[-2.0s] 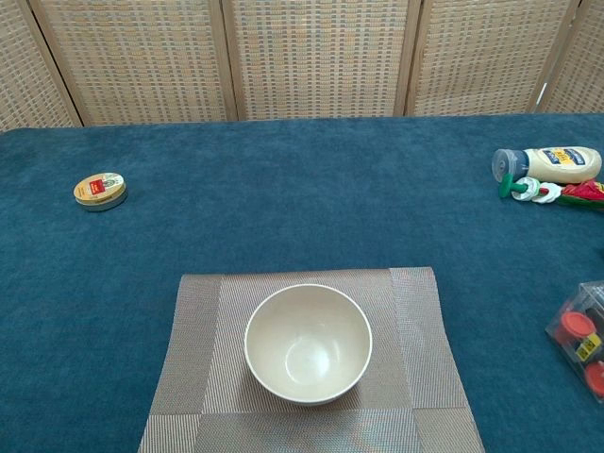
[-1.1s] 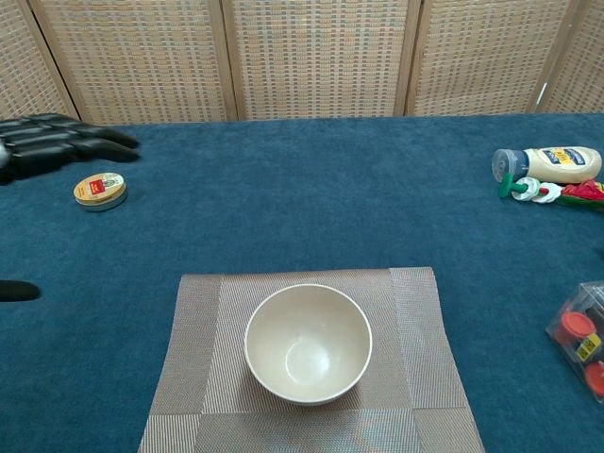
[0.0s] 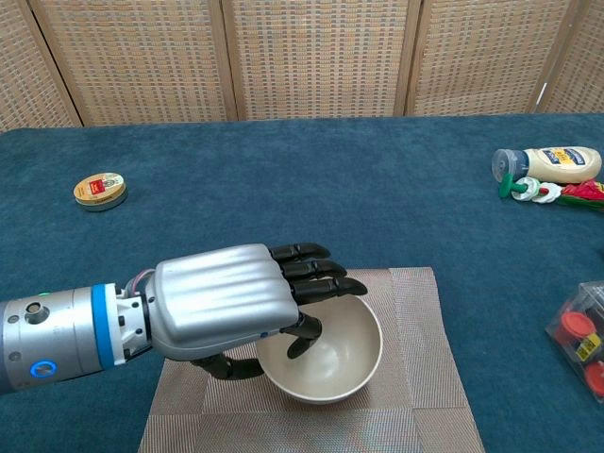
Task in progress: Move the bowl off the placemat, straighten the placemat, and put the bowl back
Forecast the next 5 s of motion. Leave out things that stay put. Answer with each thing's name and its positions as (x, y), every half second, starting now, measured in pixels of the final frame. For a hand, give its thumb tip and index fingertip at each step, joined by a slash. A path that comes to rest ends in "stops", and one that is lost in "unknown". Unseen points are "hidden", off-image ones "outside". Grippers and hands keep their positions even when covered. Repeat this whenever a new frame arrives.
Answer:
cream bowl: (319, 344) (310, 273) (175, 208) (31, 200) (1, 227) stops
left robot hand: (263, 367)/(291, 356) (258, 301)/(266, 295) (142, 239)/(144, 229) (11, 230)/(9, 216) (0, 234)/(8, 215) (13, 234)/(58, 177) (105, 367)/(150, 334) (109, 451)/(145, 445) (120, 451)/(149, 451) (137, 451)/(156, 451) (153, 451)/(165, 451)

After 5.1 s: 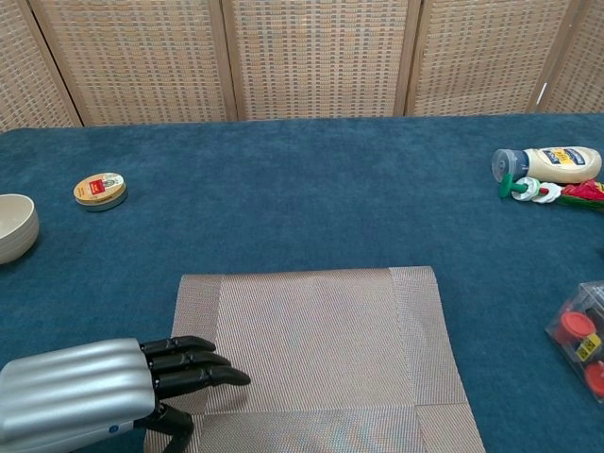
grey-brown woven placemat: (312, 365) (318, 362) (319, 360) (310, 322) (290, 290) (268, 291) (270, 296) stops
left robot hand: (156, 451)/(167, 451) (160, 451)/(168, 451) (224, 297)/(228, 294) (215, 164)/(219, 161) (156, 135)/(161, 129) (84, 145)/(81, 99) outside outside outside outside outside
right robot hand: outside outside outside outside outside outside outside outside (525, 333)/(416, 250) (463, 370)/(368, 310) (450, 368)/(362, 313)

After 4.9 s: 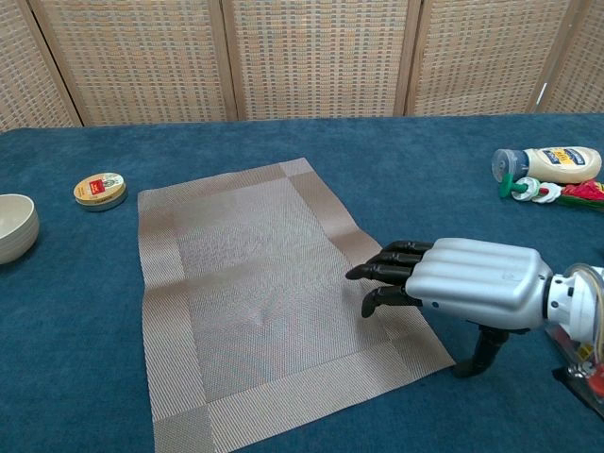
grey-brown woven placemat: (270, 296) (267, 294) (264, 292) (263, 303) (349, 294) (378, 264) (370, 239) (358, 248) stops
left robot hand: outside outside outside outside outside outside outside outside outside (25, 217)/(86, 128) (131, 257)/(197, 181)
right robot hand: (455, 371)/(365, 315) (429, 359)/(350, 303) (400, 327)/(366, 317) (395, 337)/(387, 341) (486, 235)/(488, 242) (472, 155)/(479, 161) (451, 115)/(439, 109) (507, 110)/(424, 43) (577, 126)/(513, 8) outside outside

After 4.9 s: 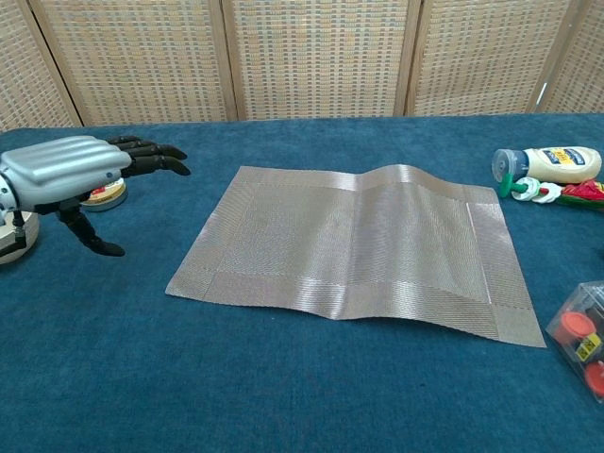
grey-brown woven placemat: (358, 248) (358, 248) (361, 247) (371, 244) (376, 243) (376, 243) (375, 244) (369, 248) (351, 272) (340, 302) (323, 321)
left robot hand: (123, 253)/(189, 174) (164, 276)/(230, 210) (186, 273)/(251, 210) (201, 271)/(264, 213) (207, 269)/(254, 235) (208, 271)/(238, 254) (214, 267)/(225, 267) (213, 269)/(219, 271) (187, 310)/(197, 312) (180, 376)/(193, 379) (138, 405)/(145, 413)

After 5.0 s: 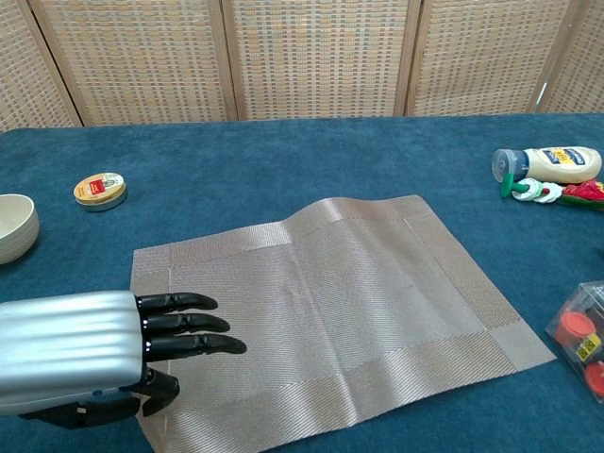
cream bowl: (2, 229) (2, 229) (2, 229) (2, 229) (2, 229) (2, 229) (2, 229) (3, 228) (18, 189) (167, 210) (265, 270)
grey-brown woven placemat: (323, 321) (307, 320) (305, 321) (301, 326) (293, 329) stops
left robot hand: (138, 405)/(145, 413) (106, 329)/(113, 334) (100, 346)/(108, 352) (75, 357)/(103, 347) (1, 356)/(127, 257) (0, 222)/(11, 152) outside outside (0, 219)/(0, 209) (129, 245)/(128, 237) (220, 298)/(221, 290)

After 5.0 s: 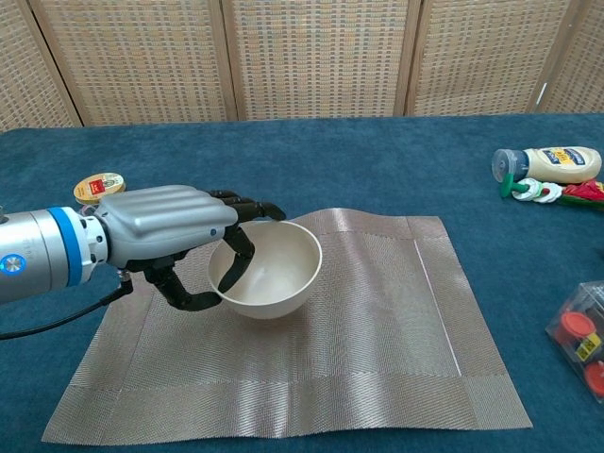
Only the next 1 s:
left robot hand: (220, 298)/(221, 290) (203, 296)/(259, 224) (103, 230)/(157, 111)

